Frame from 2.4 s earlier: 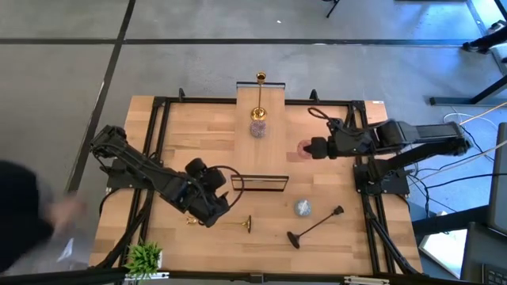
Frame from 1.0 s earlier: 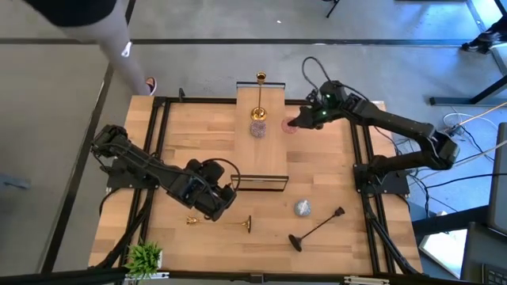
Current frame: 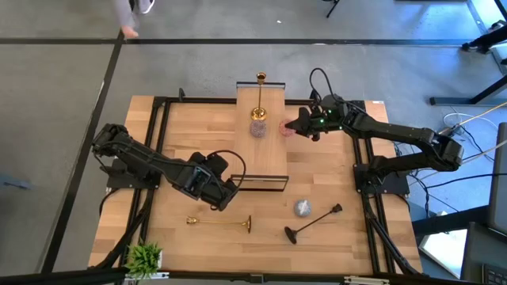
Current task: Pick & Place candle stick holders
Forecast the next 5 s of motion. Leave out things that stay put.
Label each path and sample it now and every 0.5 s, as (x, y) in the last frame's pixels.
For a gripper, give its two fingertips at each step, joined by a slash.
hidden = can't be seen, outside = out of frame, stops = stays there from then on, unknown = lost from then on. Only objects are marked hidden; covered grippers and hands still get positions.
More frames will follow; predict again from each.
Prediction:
pink glass candle holder: (288, 127) (284, 130) (282, 131) (280, 128) (279, 127) (277, 129) (277, 131) (278, 131) stops
robot's right gripper: (285, 126)/(288, 130) (283, 125)/(287, 129) (278, 127)/(282, 131) (278, 126)/(282, 129) (276, 124)/(280, 127) (275, 126)/(280, 129) (272, 126)/(280, 132) (274, 127)/(282, 132) (276, 127)/(283, 132) (278, 127)/(285, 131) (283, 128)/(290, 132)

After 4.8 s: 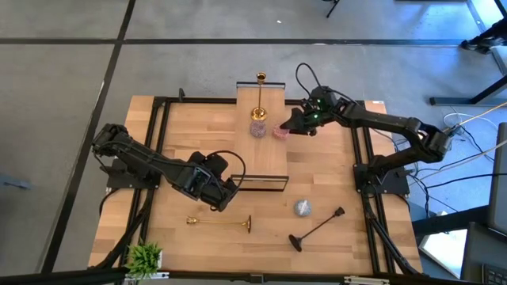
robot's right gripper: (280, 127)/(287, 132) (284, 123)/(291, 128) (287, 117)/(293, 123) (301, 128)/(307, 132) (302, 131)/(302, 131) (293, 131)/(293, 131) (286, 133)/(286, 133) (285, 133)/(285, 133) (287, 129)/(287, 129) stops

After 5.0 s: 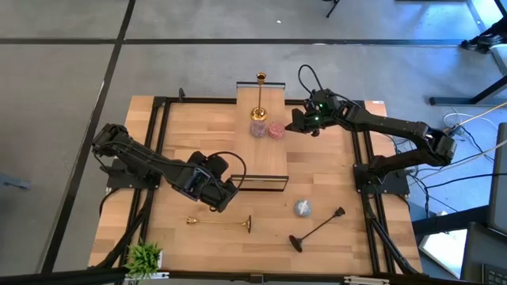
robot's left gripper: (217, 164)/(231, 177) (217, 164)/(231, 177) (216, 170)/(228, 185) (210, 187)/(220, 204) (206, 196)/(217, 212) (205, 204)/(217, 218) (218, 226)/(232, 232) (241, 258)/(255, 257) (250, 244)/(262, 241) (273, 249)/(280, 253) (270, 251)/(275, 265)
robot's right gripper: (285, 129)/(285, 129) (285, 131)/(285, 131) (286, 137)/(286, 137) (279, 161)/(279, 161) (281, 195)/(281, 195) (288, 226)/(288, 226) (300, 245)/(300, 245) stops

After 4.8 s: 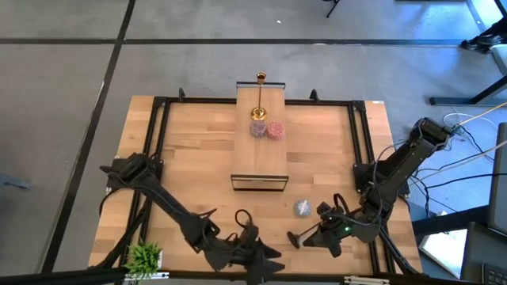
robot's left gripper: (281, 256)/(284, 268) (231, 237)/(240, 250) (216, 228)/(231, 230) (230, 233)/(243, 234) (240, 219)/(253, 225) (216, 181)/(222, 196) (216, 211)/(212, 226) (210, 213)/(207, 228) (213, 215)/(210, 229) (208, 215)/(206, 228) (204, 229)/(204, 230)
robot's right gripper: (303, 244)/(303, 244) (304, 245)/(304, 245) (304, 245)/(304, 245) (304, 246)/(304, 246) (304, 246)/(304, 246) (291, 227)/(291, 227) (280, 207)/(280, 207) (280, 205)/(280, 205) (280, 203)/(280, 203) stops

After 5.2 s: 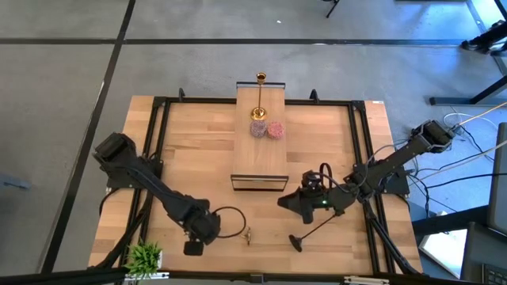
gold candlestick holder: (218, 234) (225, 236) (233, 239) (239, 239) (242, 239) (242, 237) (242, 237) (239, 233) (230, 213) (222, 176) (226, 166)
robot's left gripper: (203, 233)/(203, 234) (208, 243)/(208, 243) (214, 242)/(214, 243) (223, 242)/(223, 242) (223, 242)/(223, 243) (226, 239)/(226, 239) (226, 238)/(226, 238) (245, 209)/(245, 213) (218, 130)/(218, 135) (205, 135)/(205, 140) (195, 133)/(196, 138)
robot's right gripper: (277, 203)/(278, 200) (275, 212)/(274, 208) (259, 223)/(259, 218) (246, 240)/(247, 235) (252, 240)/(254, 234) (256, 244)/(258, 239) (258, 242)/(258, 241) (258, 243)/(258, 242) (241, 224)/(241, 223) (234, 185)/(234, 184) (238, 179)/(239, 178)

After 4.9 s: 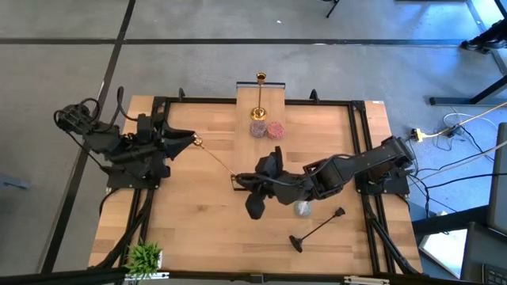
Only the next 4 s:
gold candlestick holder: (226, 166) (227, 166) (234, 159) (243, 147) (229, 157) (238, 162) (254, 149) (270, 136) (286, 123)
robot's left gripper: (195, 133)/(196, 138) (193, 136)/(193, 141) (191, 151)/(192, 158) (199, 140)/(206, 150) (222, 152)/(227, 161) (221, 154)/(226, 163) (238, 148)/(238, 157) (265, 123)/(264, 130) (278, 122)/(279, 133)
robot's right gripper: (238, 179)/(239, 178) (241, 179)/(241, 179) (248, 172)/(249, 171) (249, 159)/(250, 158) (239, 170)/(239, 169) (249, 176)/(249, 175) (271, 169)/(271, 168) (285, 151)/(285, 150) (290, 138)/(290, 138)

